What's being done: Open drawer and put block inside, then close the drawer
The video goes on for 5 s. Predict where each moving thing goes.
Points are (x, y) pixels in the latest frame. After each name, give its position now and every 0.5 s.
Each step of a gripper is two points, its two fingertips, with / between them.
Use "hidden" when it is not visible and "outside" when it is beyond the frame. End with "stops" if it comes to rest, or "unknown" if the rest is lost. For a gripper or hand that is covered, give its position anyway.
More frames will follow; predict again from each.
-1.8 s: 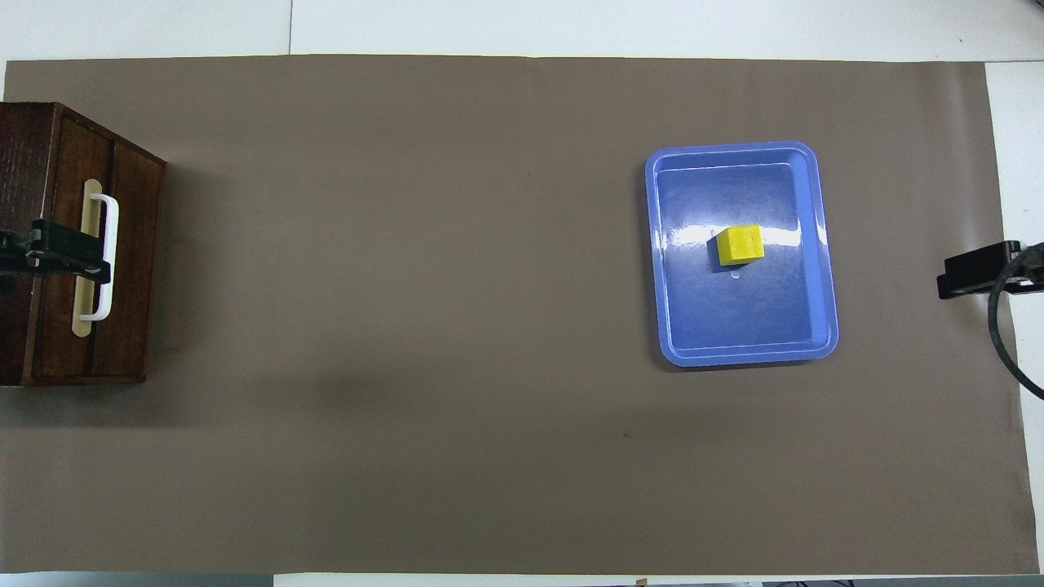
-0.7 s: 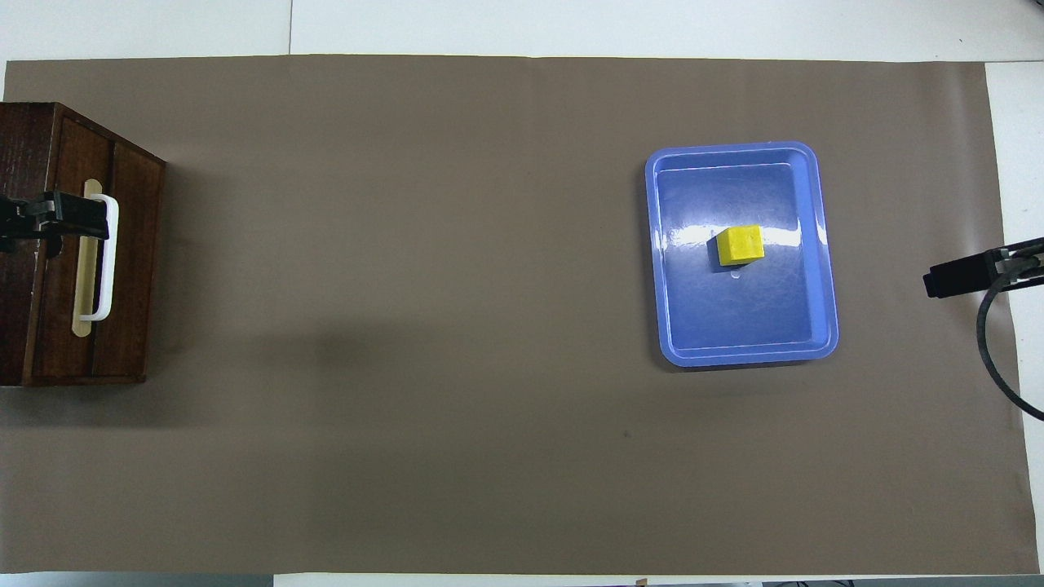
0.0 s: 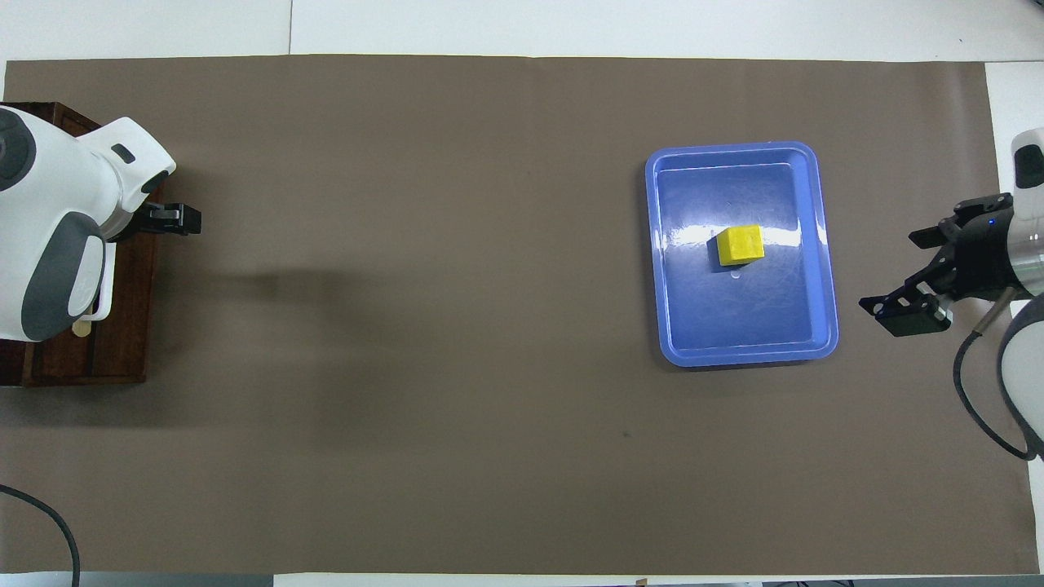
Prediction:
yellow block: (741, 245) (741, 245) (741, 245) (741, 245) (741, 245) (741, 245) (741, 245) (741, 245) (740, 247) (736, 240) (676, 231)
wooden drawer with white handle: (78, 251) (79, 251) (95, 250) (115, 249) stops
robot's left gripper: (180, 226)/(104, 222) (177, 236)/(104, 234) (228, 232)/(159, 230) (278, 235)/(211, 232) (254, 213)/(180, 218) (250, 191)/(183, 229) (266, 209)/(210, 268) (264, 217)/(216, 281) (263, 213)/(221, 281) (257, 207)/(243, 283) (327, 218)/(324, 292)
robot's right gripper: (919, 243)/(871, 304) (839, 233)/(830, 300) (786, 237)/(795, 301) (764, 225)/(775, 285) (758, 206)/(769, 265) (750, 207)/(762, 265) (742, 219)/(755, 275) (744, 216)/(755, 272) (737, 227)/(746, 272) (735, 227)/(741, 260) (690, 198)/(696, 235)

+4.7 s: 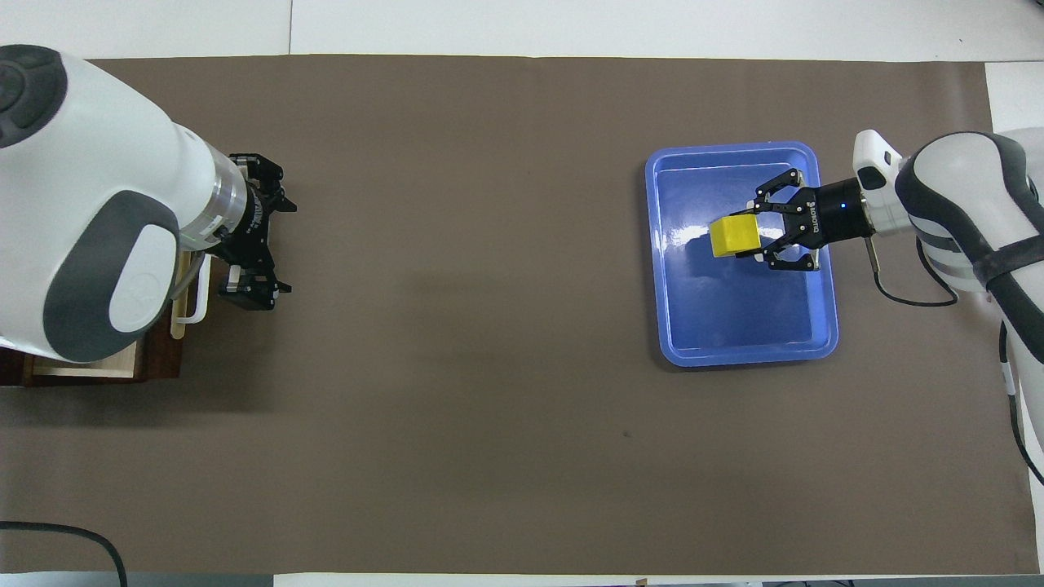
yellow block: (734, 235) (642, 229) (550, 224) (470, 222) (468, 223) (467, 224) (467, 225) (467, 228) (473, 238) (391, 225) (131, 214)
robot's left gripper: (285, 210)/(280, 284) (339, 221)/(338, 295) (387, 229)/(389, 299) (428, 209)/(436, 282) (431, 203)/(443, 276) (435, 194)/(448, 267) (446, 201)/(456, 270) (446, 208)/(452, 251) (453, 218)/(458, 260) (387, 207)/(390, 252) (114, 185)/(109, 233)
robot's right gripper: (730, 218)/(736, 252) (647, 196)/(653, 234) (545, 195)/(549, 236) (471, 202)/(472, 244) (470, 203)/(470, 244) (469, 203)/(470, 245) (469, 203)/(470, 245) (467, 209)/(469, 250) (476, 189)/(477, 258) (504, 177)/(502, 248) (633, 145)/(614, 210)

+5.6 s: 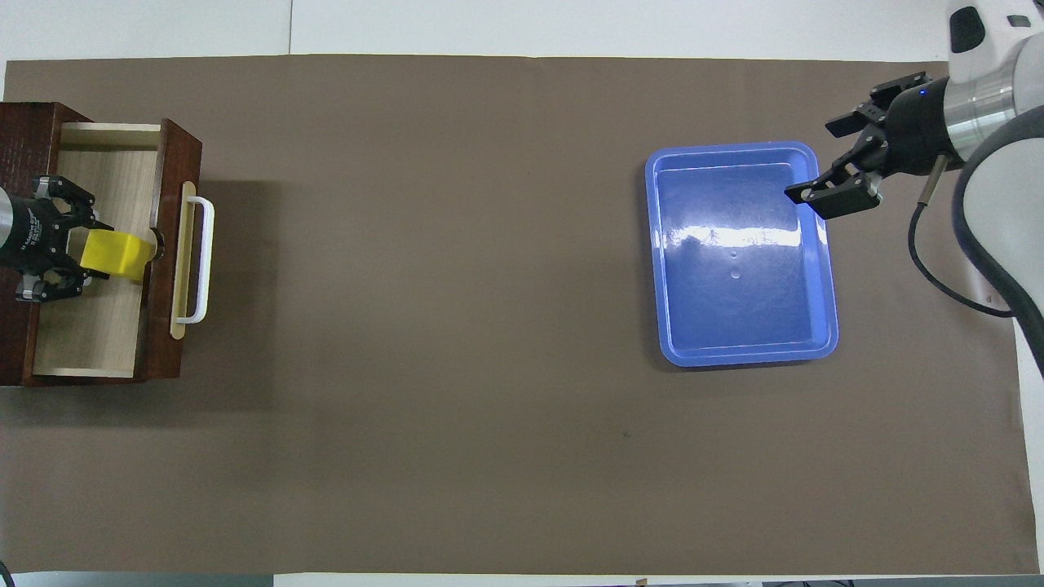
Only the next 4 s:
wooden drawer with white handle: (117, 251) (117, 251) (117, 251) (116, 251) (88, 251) (78, 251) stops
robot's left gripper: (102, 230)/(97, 271) (103, 221)/(92, 284) (166, 193)/(154, 264) (181, 213)/(168, 278) (108, 214)/(95, 280) (85, 212)/(57, 277) (105, 238)/(20, 277) (110, 255)/(23, 278) (109, 274)/(21, 287)
robot's right gripper: (830, 130)/(791, 191) (956, 208)/(881, 246) (1041, 285)/(942, 290) outside/(949, 291) (1017, 280)/(924, 278) (1010, 272)/(918, 270) stops

